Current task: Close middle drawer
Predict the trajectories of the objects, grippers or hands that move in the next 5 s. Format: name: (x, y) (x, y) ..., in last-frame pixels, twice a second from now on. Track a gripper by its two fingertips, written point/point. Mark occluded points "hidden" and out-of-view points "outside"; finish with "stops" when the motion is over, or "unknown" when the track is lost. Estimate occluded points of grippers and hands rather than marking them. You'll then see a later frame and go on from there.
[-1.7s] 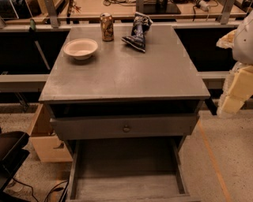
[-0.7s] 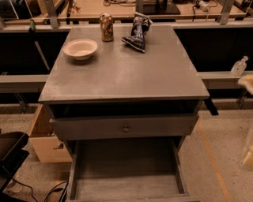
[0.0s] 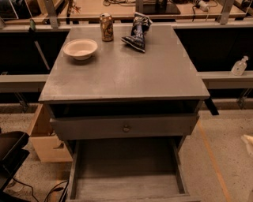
robot gripper: (242, 137)/(248, 200) (240, 147)/(245, 200) (227, 162)/(231, 200) (205, 184)/(209, 200) outside outside outside outside outside outside outside

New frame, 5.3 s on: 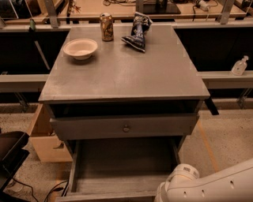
gray wooden drawer: (126, 166) (126, 165) (126, 164) (126, 159) (126, 156) (126, 152) (126, 150) (126, 150) (126, 149) (125, 148) (125, 147)
robot gripper: outside outside outside (153, 192)/(152, 199) (151, 186)/(149, 193) (150, 180)/(148, 187) (149, 178)/(148, 184) (148, 183)/(147, 190) (148, 183)/(146, 190) (148, 181)/(146, 188) (147, 179)/(146, 186)

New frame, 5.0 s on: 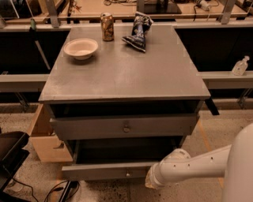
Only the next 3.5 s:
gray wooden drawer: (125, 147) (125, 142) (125, 141) (125, 136) stops
robot gripper: (147, 179)/(146, 186) (146, 174)/(145, 181) (144, 167)/(142, 174) (142, 161)/(141, 168) (142, 160)/(141, 167) (146, 162)/(145, 169) (157, 165)/(156, 170) (168, 160)/(167, 165)

